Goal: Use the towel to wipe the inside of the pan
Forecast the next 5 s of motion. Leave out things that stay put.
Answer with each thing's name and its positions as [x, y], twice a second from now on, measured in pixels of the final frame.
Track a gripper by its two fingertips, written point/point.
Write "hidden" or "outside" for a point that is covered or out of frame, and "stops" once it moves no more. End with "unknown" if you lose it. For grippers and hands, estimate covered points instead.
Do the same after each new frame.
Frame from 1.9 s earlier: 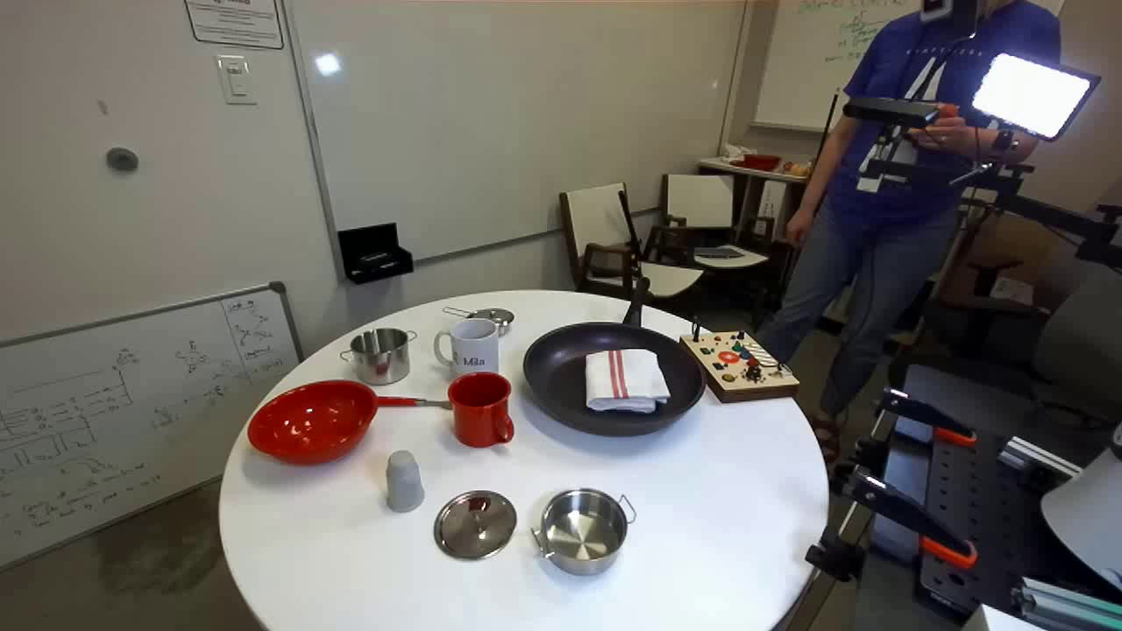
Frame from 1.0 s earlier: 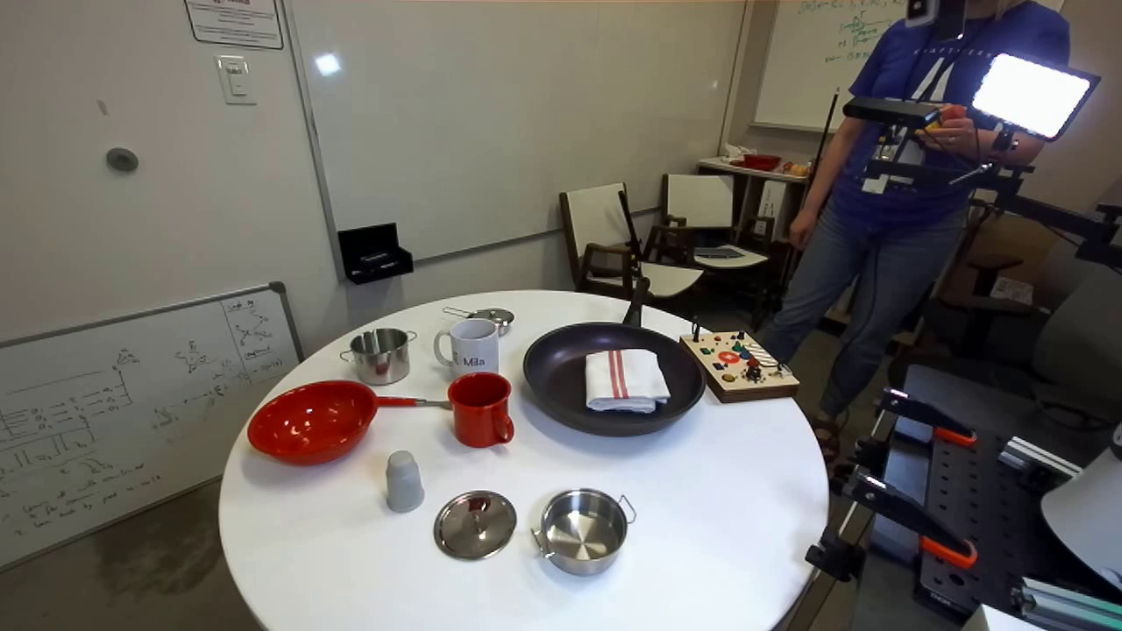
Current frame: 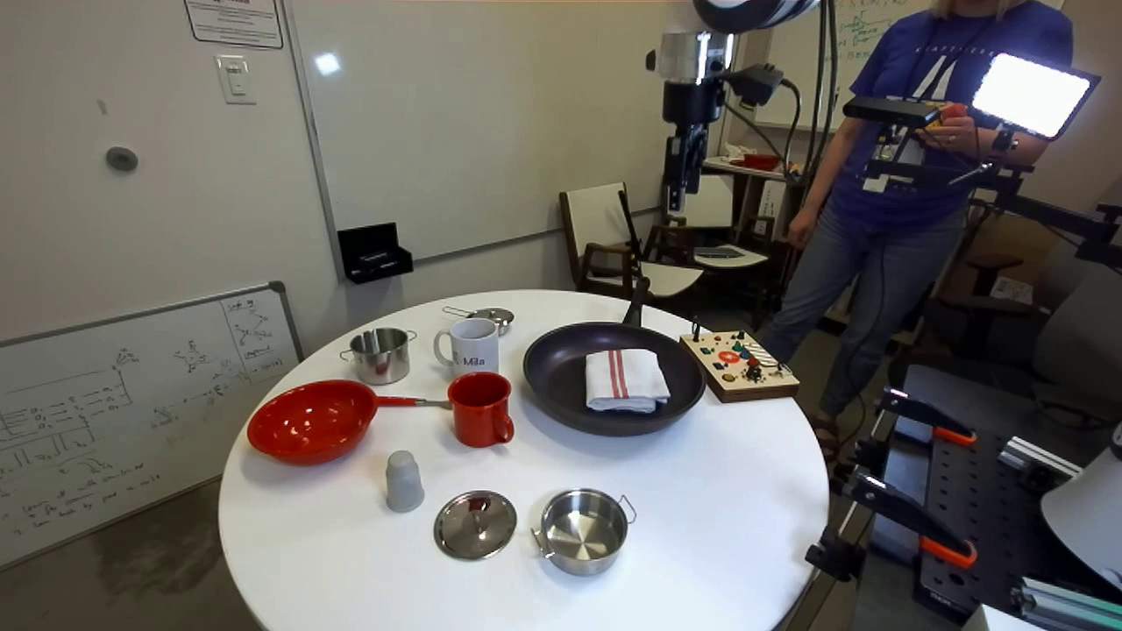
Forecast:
gripper: [689, 193]/[674, 212] [680, 195]/[665, 214] [658, 231]/[643, 256] [629, 274]/[614, 300] [612, 305]/[597, 327] [607, 321]/[589, 341] [602, 333]/[583, 353] [603, 333]/[584, 353] [624, 358]/[604, 378] [636, 379]/[617, 401] [641, 398]/[631, 411]

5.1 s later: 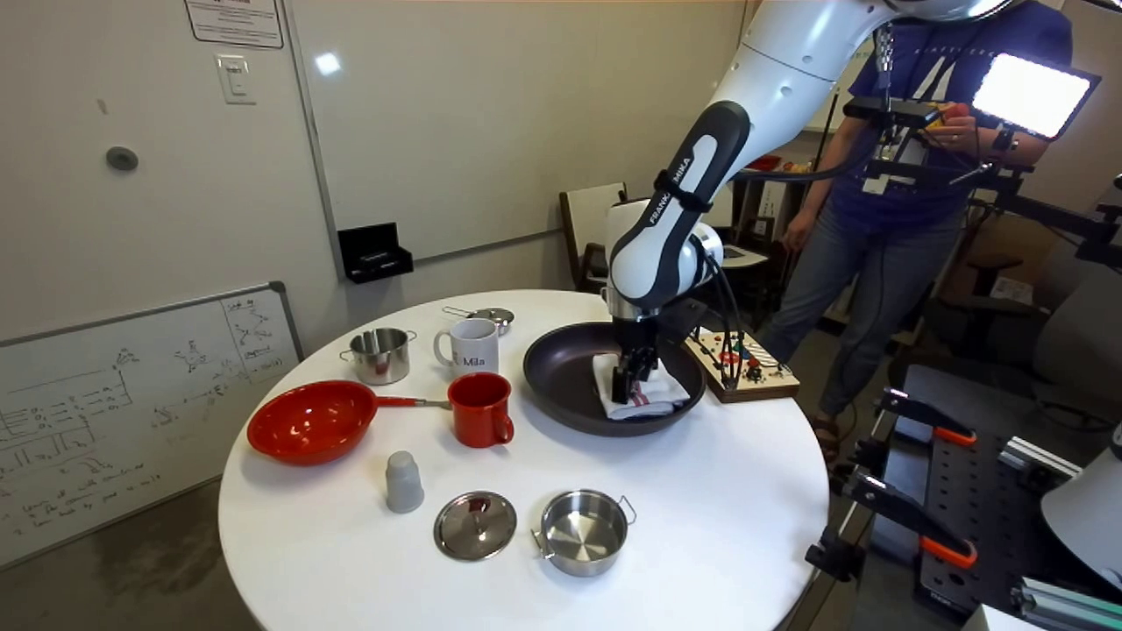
white towel with red stripes: [636, 386] [640, 386] [645, 387] [645, 392] [645, 393] [639, 391] [624, 393] [612, 394] [605, 394] stops
gripper: [641, 399]/[632, 410] [641, 400]/[641, 401] [647, 405]/[647, 406] [649, 401]/[648, 402] [648, 403]/[647, 405] [640, 397]/[639, 399] [621, 396]/[620, 398] [606, 408]/[606, 410] [600, 394]/[599, 395] [602, 365]/[601, 366] [606, 387]/[606, 388]

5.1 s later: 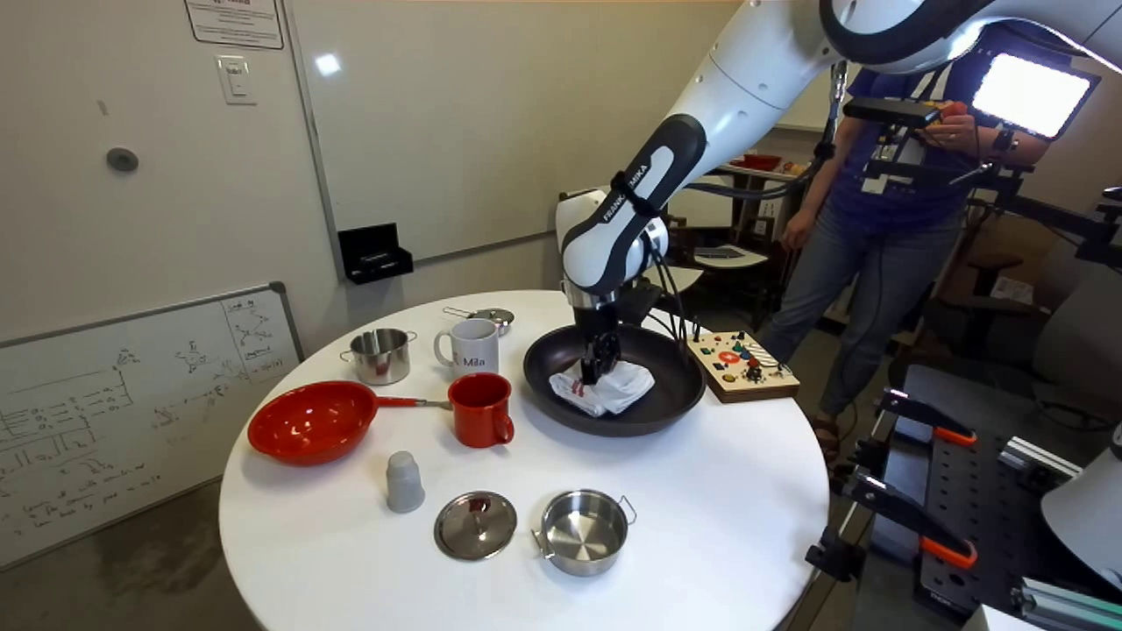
gripper: [608, 389]/[606, 390] [620, 383]/[609, 397] [629, 375]/[613, 399] [629, 389]/[621, 404] [627, 396]/[626, 398] [605, 370]/[604, 371] [601, 370]/[601, 370] [613, 376]/[612, 377] [606, 380]/[606, 381] [605, 384]/[605, 385] [616, 379]/[605, 390]

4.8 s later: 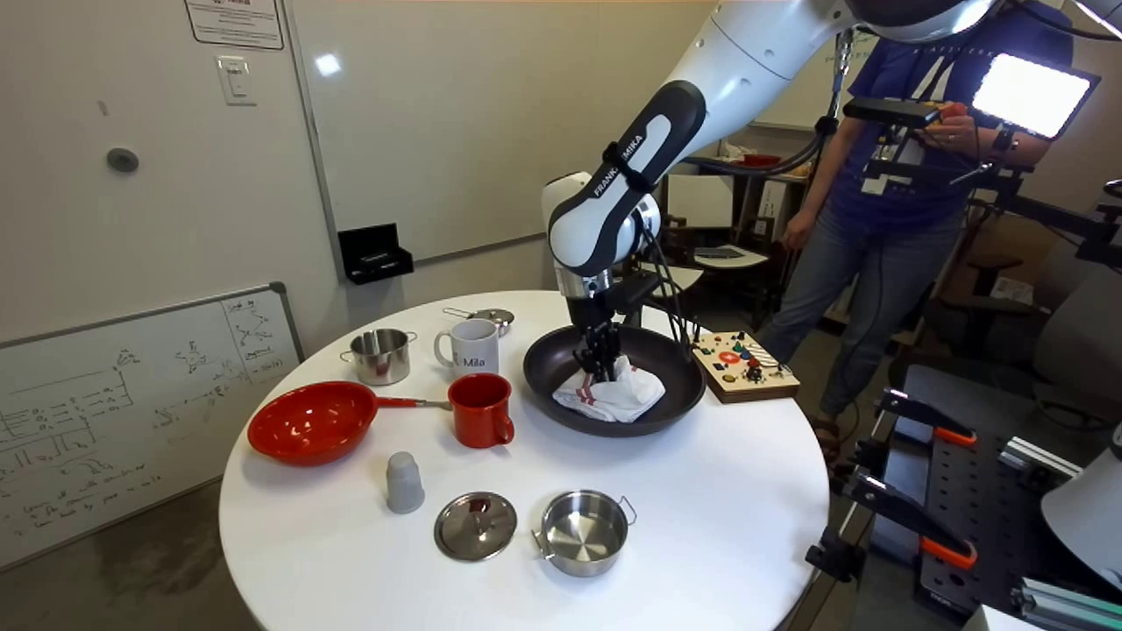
white towel with red stripes: [608, 391] [610, 391] [613, 392] [616, 392] [616, 392] [617, 391] [614, 381] [611, 370] [608, 359] [630, 365] [648, 375]
gripper: [611, 382]/[605, 388] [623, 375]/[605, 395] [633, 377]/[610, 401] [635, 379]/[613, 404] [632, 386]/[620, 400] [629, 391]/[627, 393] [614, 382]/[612, 384] [598, 370]/[596, 372] [618, 361]/[616, 362] [644, 362]/[641, 363] [659, 375]/[657, 377]

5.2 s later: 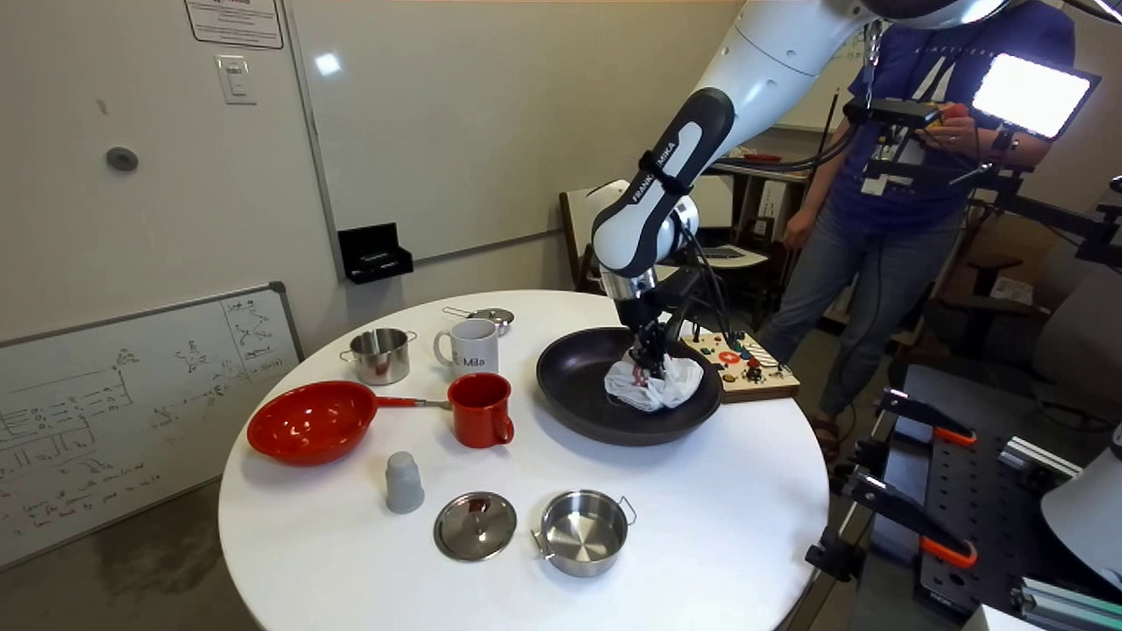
white towel with red stripes: [652, 382] [657, 393] [652, 398] [632, 403] [605, 401] [582, 388] [585, 377] [590, 366] [605, 363] [620, 360] [636, 363]
gripper: [662, 380]/[661, 382] [667, 390]/[667, 393] [662, 396]/[662, 398] [642, 409]/[643, 411] [613, 408]/[613, 411] [586, 392]/[586, 395] [584, 378]/[583, 381] [598, 366]/[596, 369] [610, 361]/[609, 364] [627, 361]/[625, 363] [644, 365]/[642, 367]

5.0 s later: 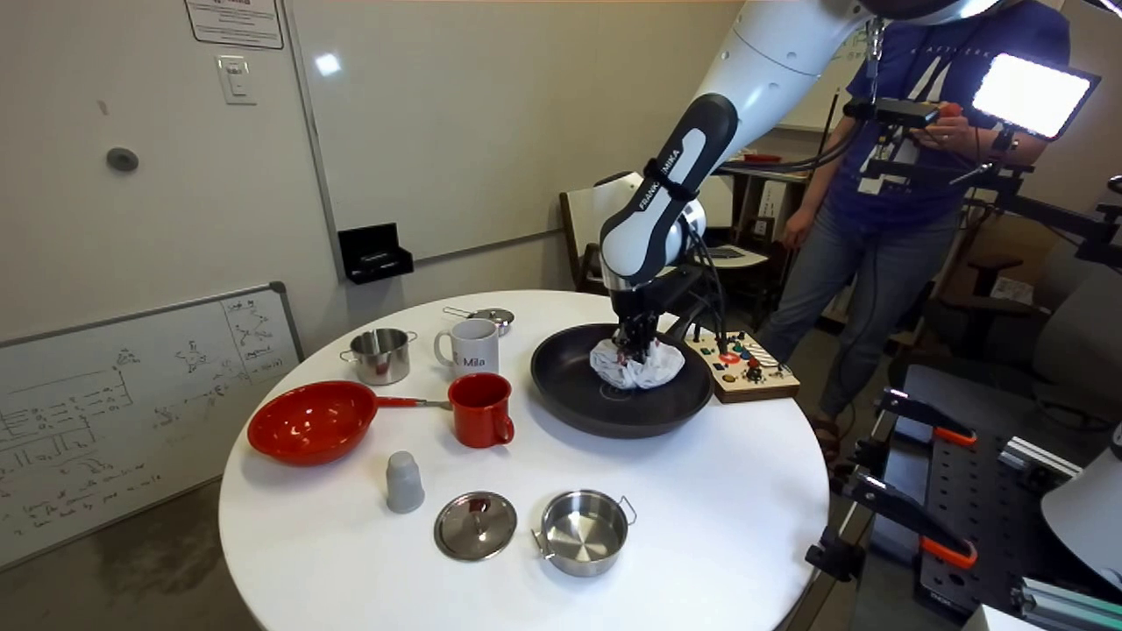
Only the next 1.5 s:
gripper: [644, 365]/[642, 367] [647, 367]/[645, 369] [654, 373]/[648, 379] [661, 390]/[653, 398]

